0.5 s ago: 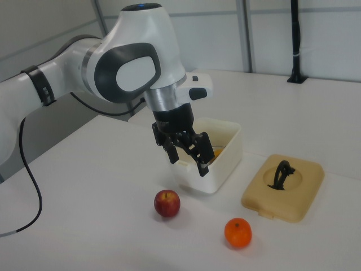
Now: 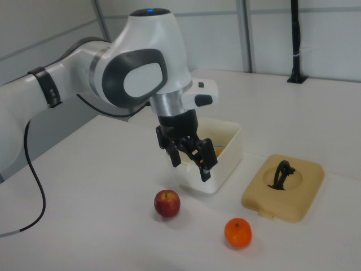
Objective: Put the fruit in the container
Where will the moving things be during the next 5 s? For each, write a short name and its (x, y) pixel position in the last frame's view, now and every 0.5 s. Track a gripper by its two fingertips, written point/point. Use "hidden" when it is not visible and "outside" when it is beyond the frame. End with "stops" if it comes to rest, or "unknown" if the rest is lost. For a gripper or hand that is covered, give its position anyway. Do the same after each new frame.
orange: (238, 233) (238, 233) (238, 233) (237, 222) (236, 205) (235, 187) (206, 137) (206, 149) (206, 161) (205, 168) (205, 168)
gripper: (206, 178)/(179, 165) (228, 199)/(202, 186) (241, 225)/(219, 213) (241, 236)/(222, 225) (242, 236)/(227, 226) (241, 200)/(227, 187) (210, 148)/(198, 134) (190, 163)/(181, 150) (188, 156)/(178, 142) (171, 174)/(154, 165) (169, 205)/(151, 197)

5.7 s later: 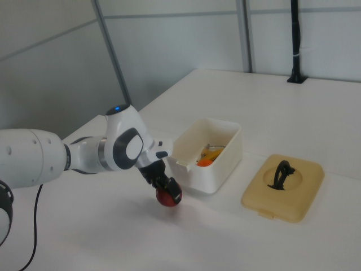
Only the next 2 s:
red apple: (169, 194) (165, 158) (172, 143) (187, 142) (202, 141)
gripper: (178, 203)/(163, 195) (169, 164)/(154, 156) (190, 147)/(177, 135) (197, 149)/(186, 135) (183, 161)/(165, 151)

